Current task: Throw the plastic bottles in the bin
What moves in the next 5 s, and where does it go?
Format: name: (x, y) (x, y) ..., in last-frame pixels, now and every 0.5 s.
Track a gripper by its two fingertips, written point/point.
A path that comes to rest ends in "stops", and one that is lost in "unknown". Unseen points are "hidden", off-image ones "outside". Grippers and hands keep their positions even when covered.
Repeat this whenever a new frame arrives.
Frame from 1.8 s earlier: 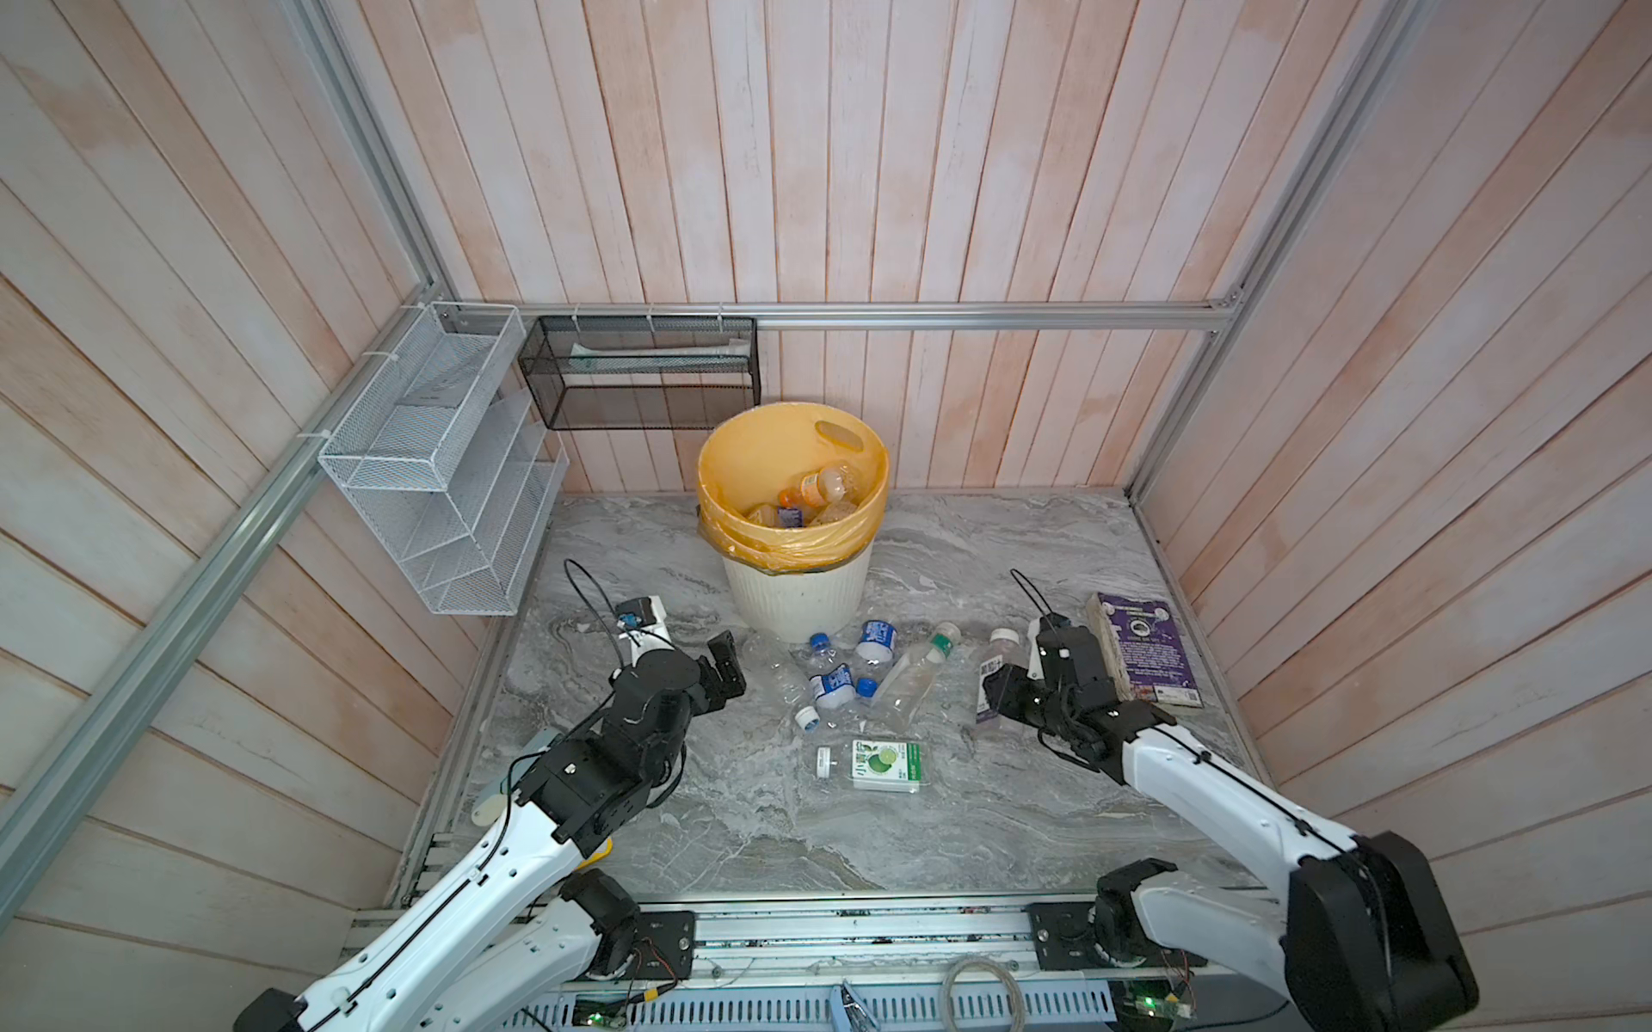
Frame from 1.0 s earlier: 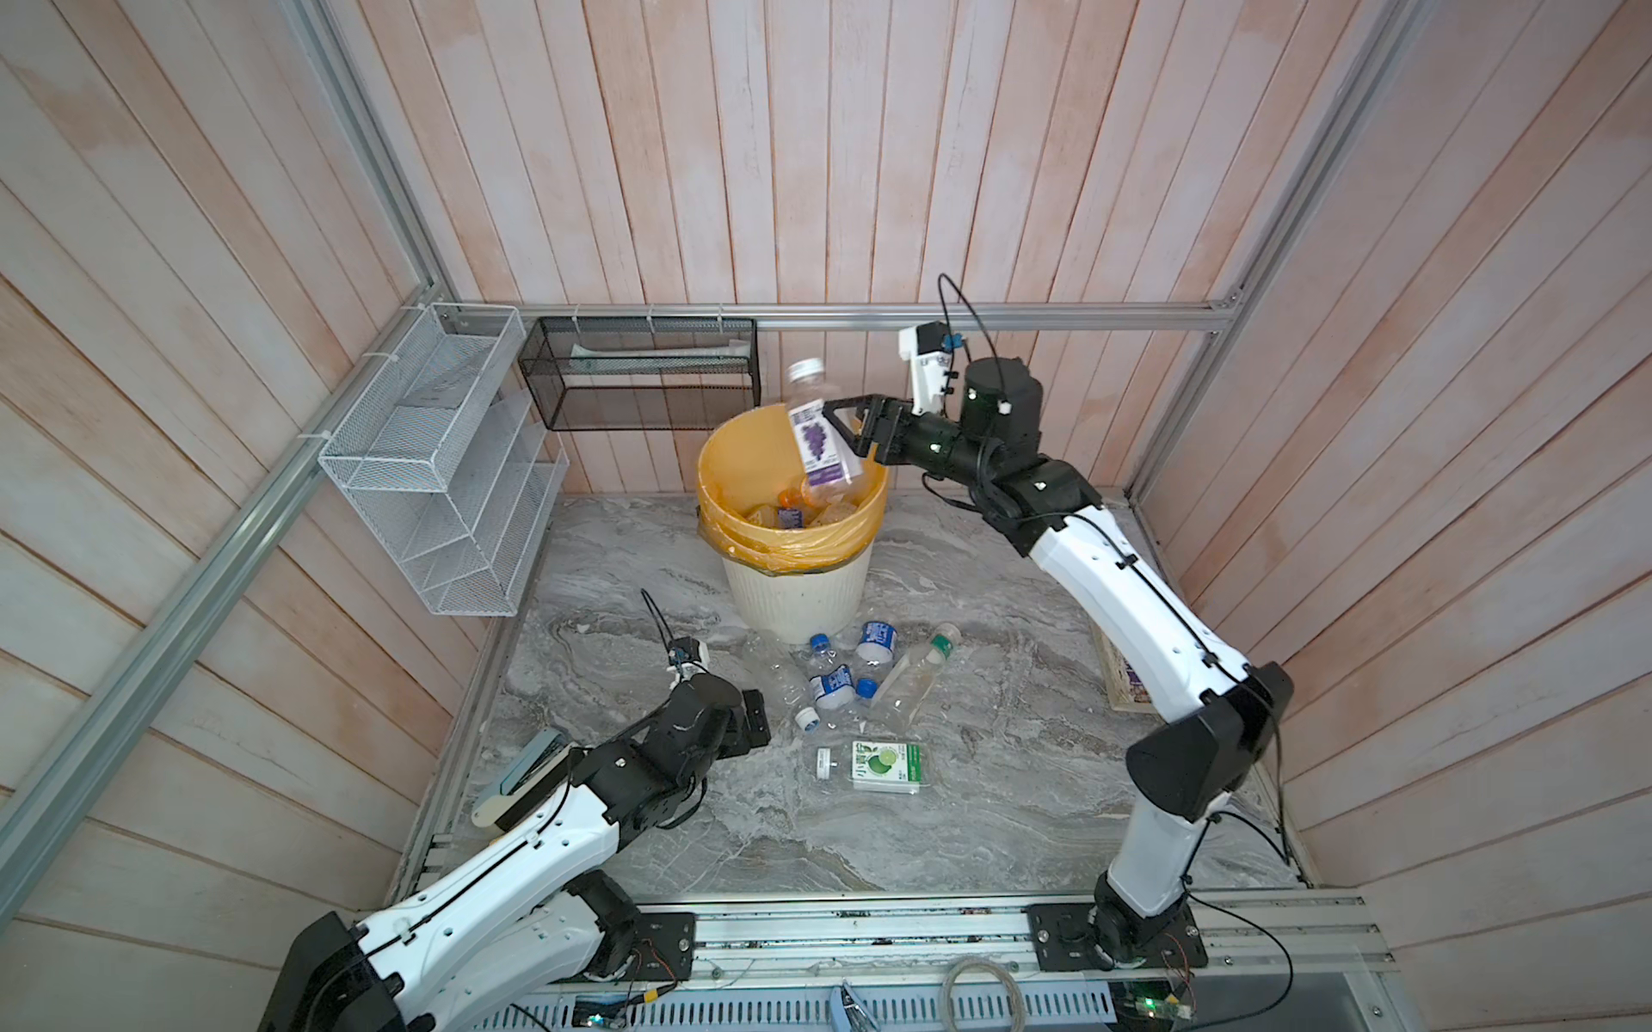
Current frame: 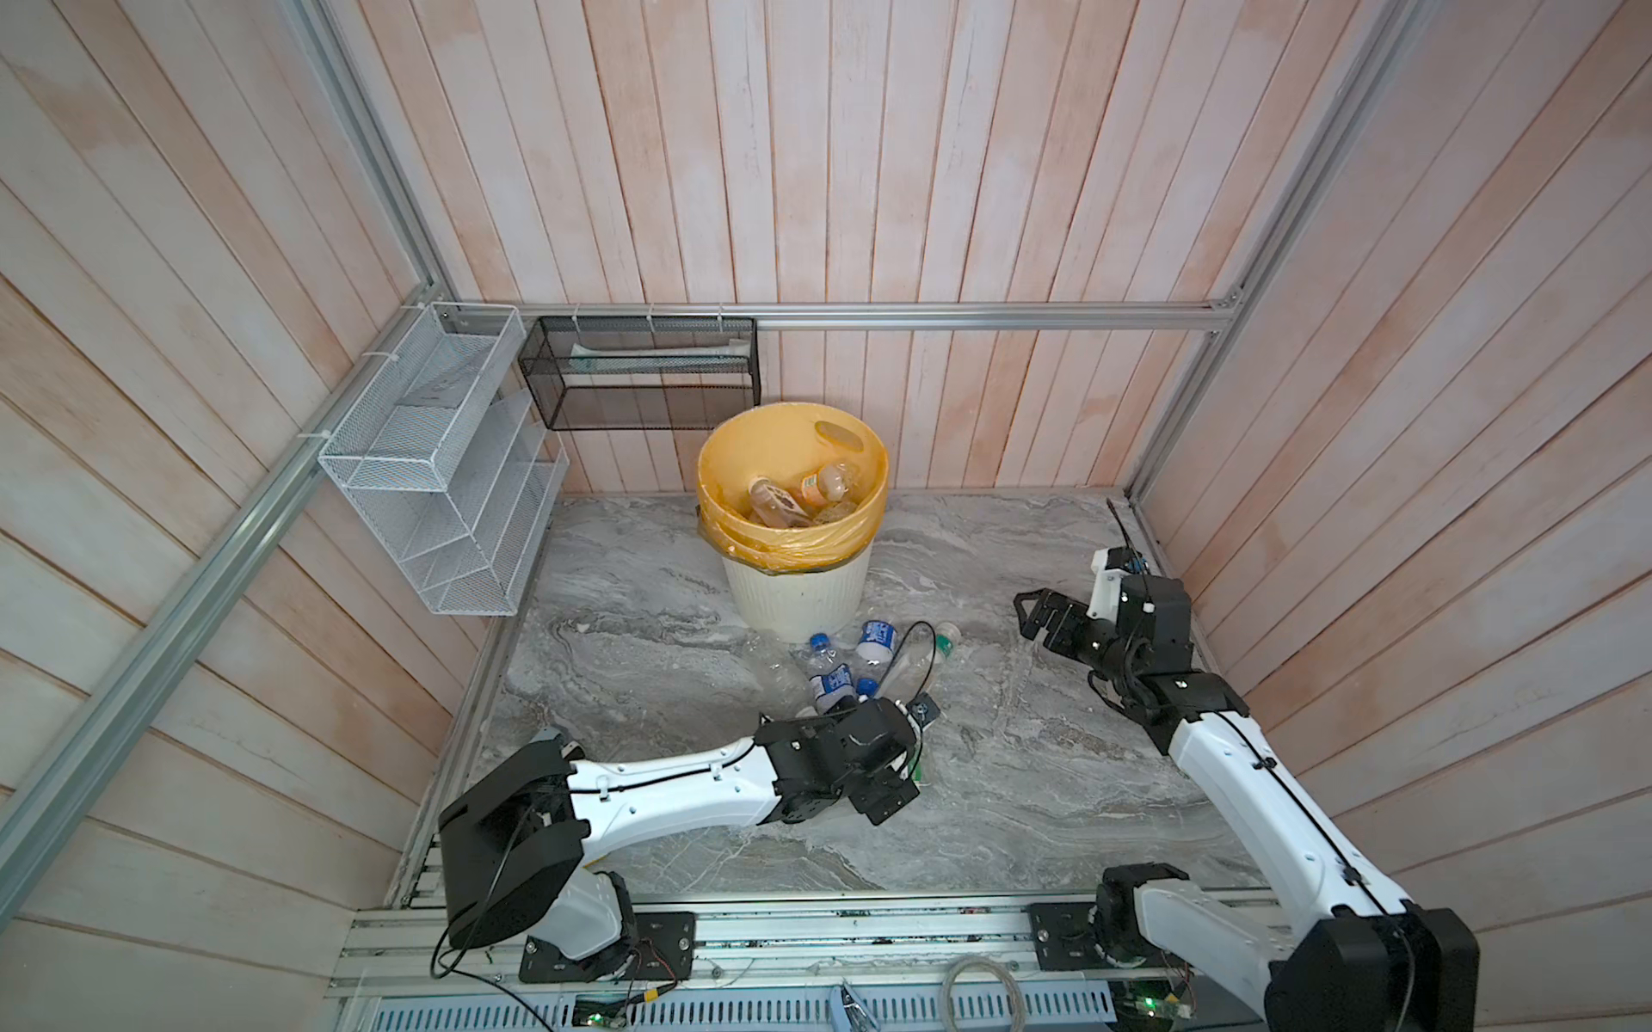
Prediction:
green-label bottle: (870, 764) (881, 771) (883, 784) (878, 789) (822, 686) (757, 477) (799, 487) (811, 503) stops
clear bottle with green neck band: (911, 673) (911, 673) (911, 673) (911, 673) (911, 673) (911, 673) (911, 673) (911, 673) (913, 673) (927, 673) (945, 673)
left gripper: (911, 797)/(885, 748) (916, 811)/(891, 760) (914, 817)/(891, 766) (911, 813)/(891, 769) (863, 699)/(813, 682) (787, 473)/(736, 472) (807, 448)/(764, 455) (758, 533)/(721, 549) (727, 602)/(693, 620) (723, 616)/(689, 634) (723, 620)/(689, 636)
right gripper: (1014, 599)/(1027, 635) (1027, 607)/(1037, 644) (1025, 611)/(1035, 650) (1022, 614)/(1033, 650) (1022, 621)/(1032, 657) (1012, 620)/(1026, 656) (1003, 623)/(1021, 662) (964, 641)/(984, 673) (912, 662)/(932, 686) (909, 676)/(935, 684) (930, 679)/(956, 678)

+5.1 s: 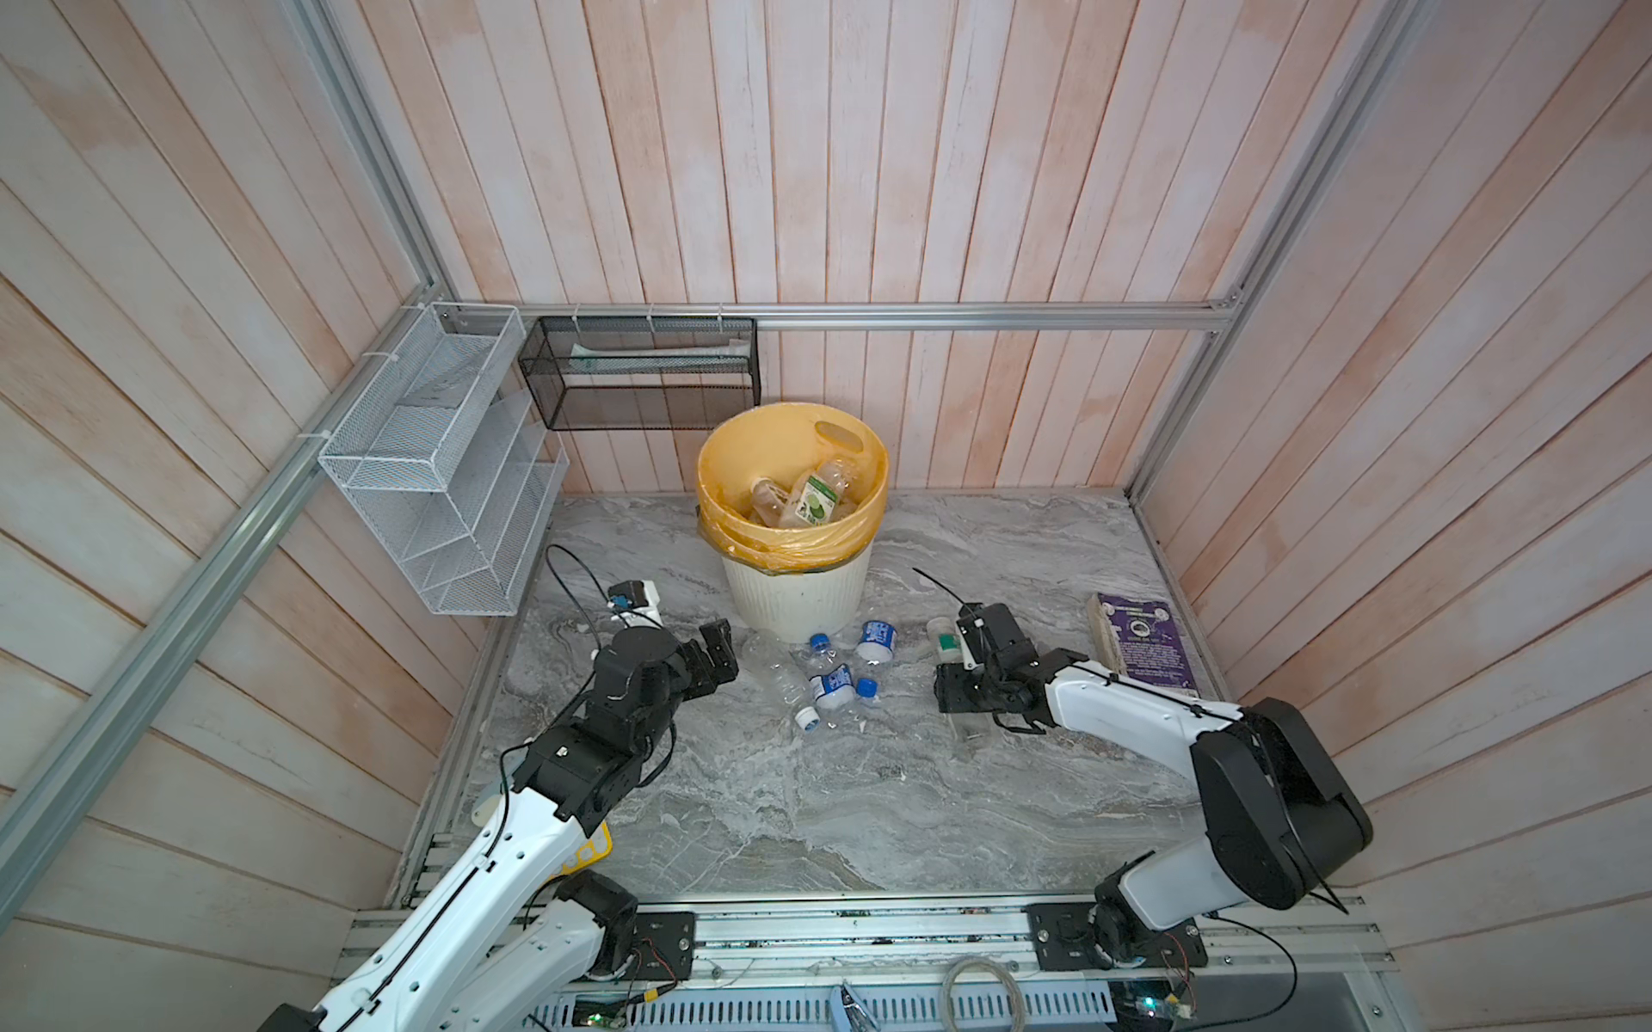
clear bottle with green neck band: (950, 673) (971, 634) (982, 487) (770, 479) (746, 470) stops
clear bottle with white cap: (780, 681) (780, 681) (780, 681) (780, 681) (780, 681) (780, 681) (780, 680) (766, 676) (748, 674) (732, 671) (716, 678)
left gripper: (723, 622)/(689, 637) (723, 641)/(691, 654) (734, 674)/(705, 680) (755, 694)/(726, 691) (770, 687)/(741, 676) (794, 675)/(762, 660) (803, 667)/(765, 669) (792, 666)/(753, 664) (774, 663)/(735, 659) (757, 656)/(719, 653) (742, 658)/(703, 658)
right gripper: (937, 679)/(963, 676) (953, 641)/(982, 637) (964, 499)/(995, 498) (842, 431)/(870, 473) (959, 488)/(976, 529) (983, 595)/(997, 632) (983, 608)/(999, 647) stops

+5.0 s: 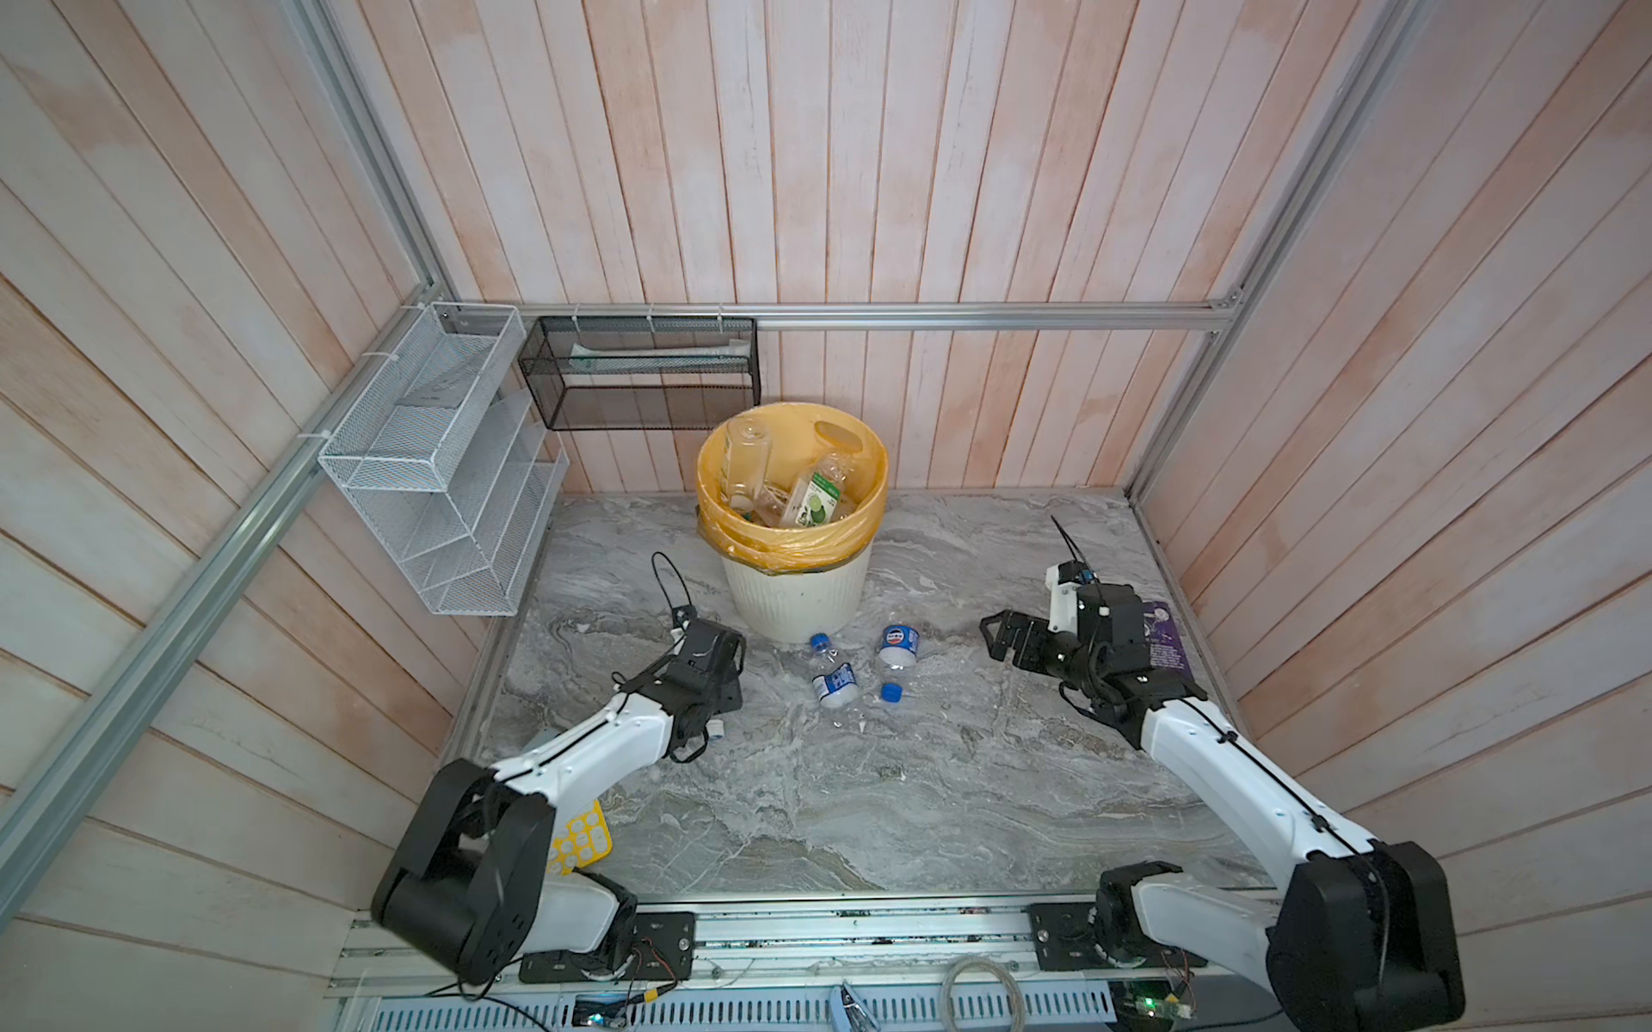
clear bottle with white cap: (715, 679) (630, 583) (808, 456) (842, 482) stops
wide blue-label bottle: (898, 653) (898, 653) (902, 653) (899, 653) (903, 653) (903, 653) (922, 657) (950, 590) (950, 486) (793, 477) (774, 485)
left gripper: (741, 658)/(702, 658) (666, 583)/(617, 599) (821, 439)/(775, 449) (788, 488)/(748, 499) (734, 577)/(696, 590) (699, 650)/(666, 660) (706, 664)/(674, 671) (715, 678)/(685, 680) (724, 692)/(695, 689) (733, 694)/(704, 688) (766, 699)/(738, 686)
right gripper: (978, 619)/(994, 658) (973, 630)/(989, 663) (965, 630)/(983, 666) (958, 633)/(976, 668) (922, 645)/(939, 672) (885, 635)/(909, 650) (900, 642)/(927, 650) (929, 577)/(959, 583) (934, 467)/(965, 481) (814, 419)/(842, 451) (921, 458)/(943, 495)

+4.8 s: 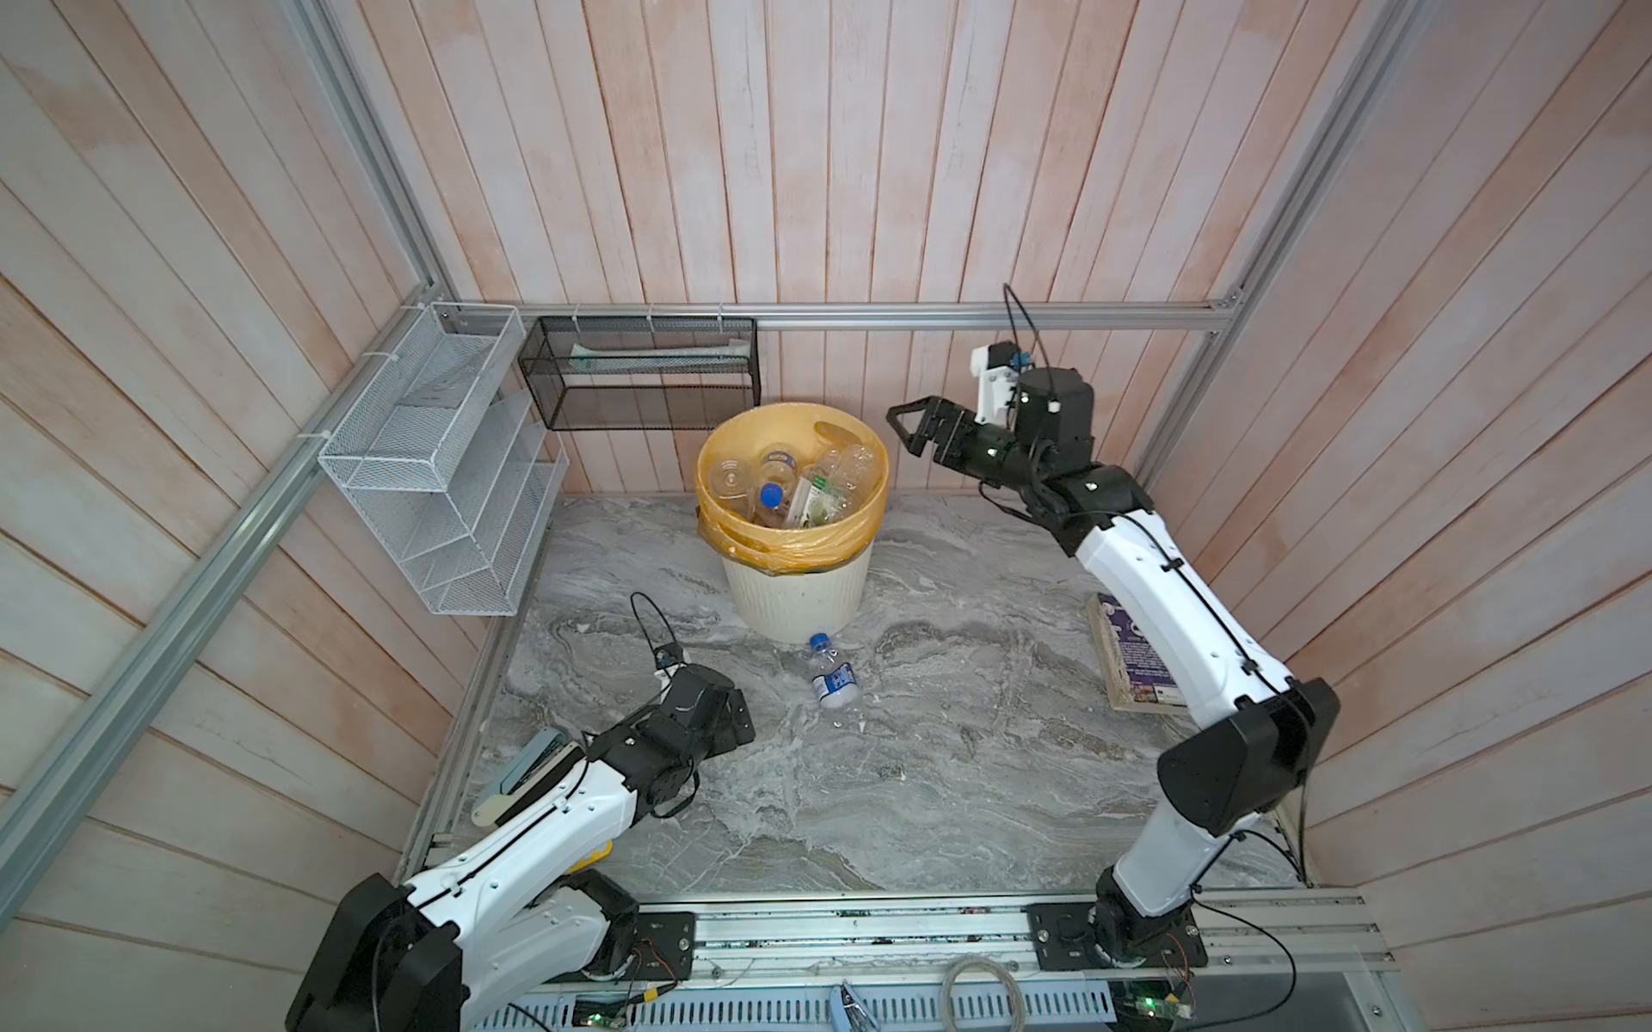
slim blue-label bottle: (834, 684) (834, 684) (834, 684) (834, 684) (833, 685) (814, 688) (776, 647) (767, 410) (800, 418) stops
left gripper: (743, 694)/(715, 686) (800, 707)/(772, 686) (849, 694)/(818, 673) (863, 682)/(823, 677) (858, 680)/(822, 680) (837, 688)/(801, 691) (800, 659)/(763, 670) (795, 421)/(754, 431) (834, 459)/(787, 462) (785, 488)/(746, 498) (705, 582)/(664, 596)
right gripper: (888, 413)/(914, 451) (971, 526)/(986, 560) (999, 604)/(1012, 637) (1013, 600)/(1024, 638) (1017, 604)/(1027, 640) (1018, 606)/(1027, 642) (1020, 606)/(1028, 642) (1020, 604)/(1030, 642) (1022, 604)/(1030, 642) (1025, 606)/(1032, 645) (1041, 619)/(1045, 661)

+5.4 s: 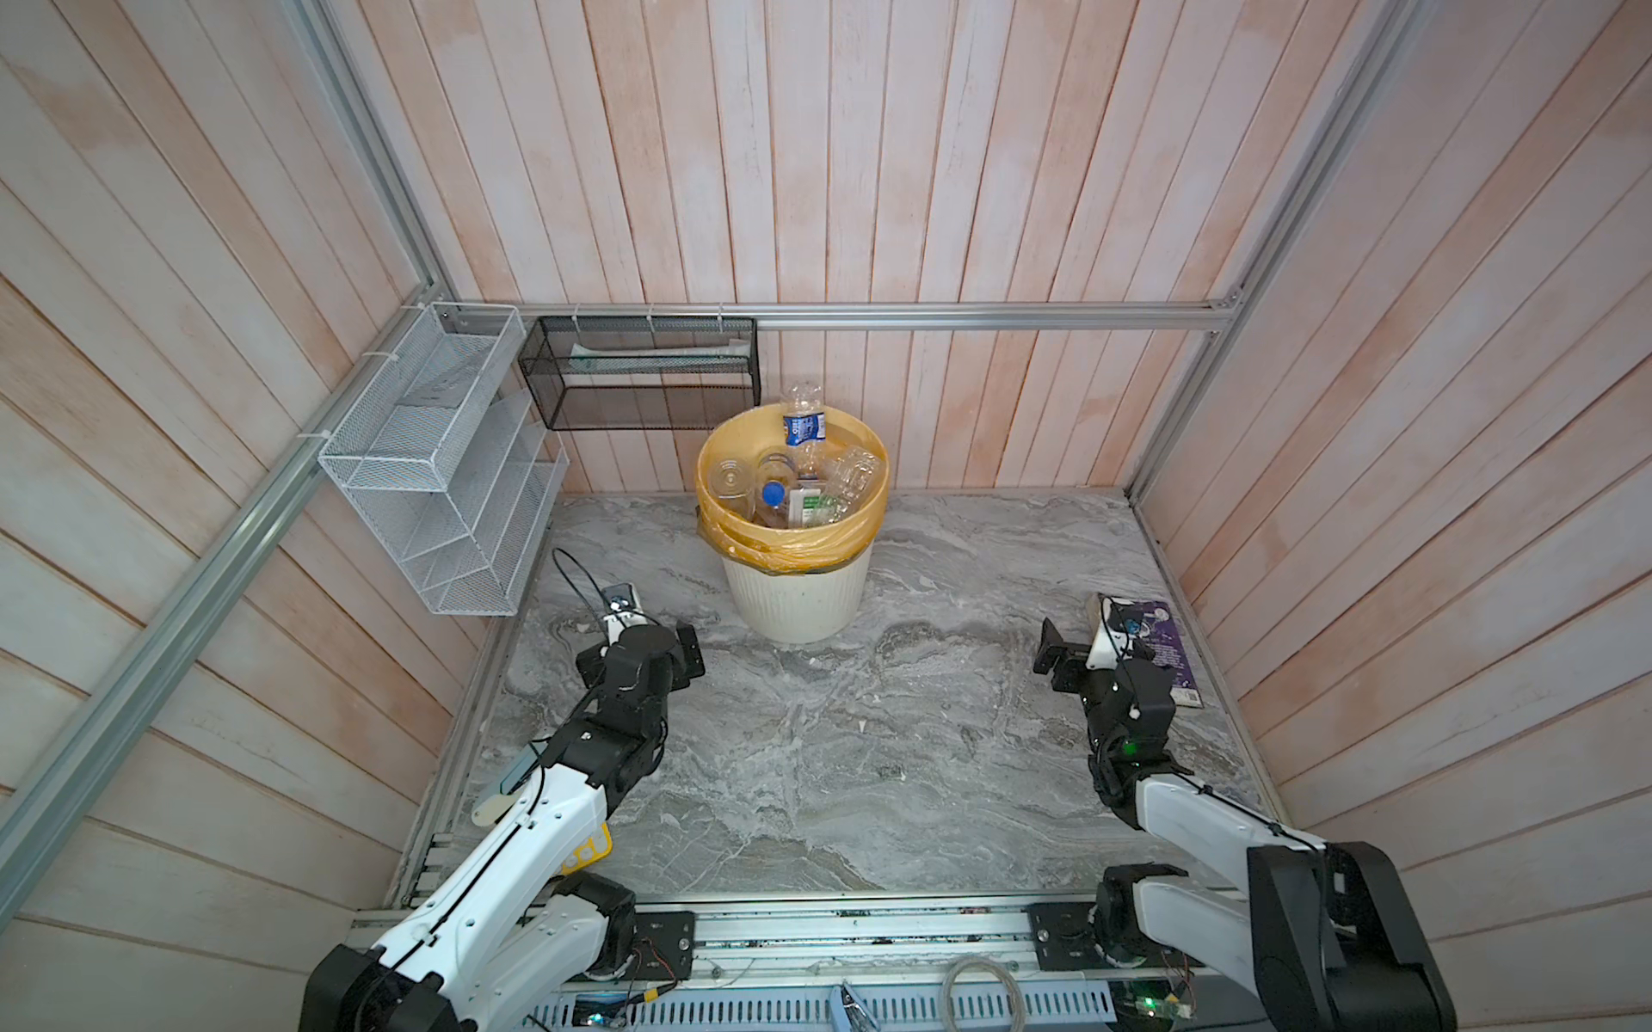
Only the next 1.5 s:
left gripper: (689, 624)/(632, 632) (653, 648)/(570, 673) (660, 629)/(579, 648) (666, 614)/(586, 627)

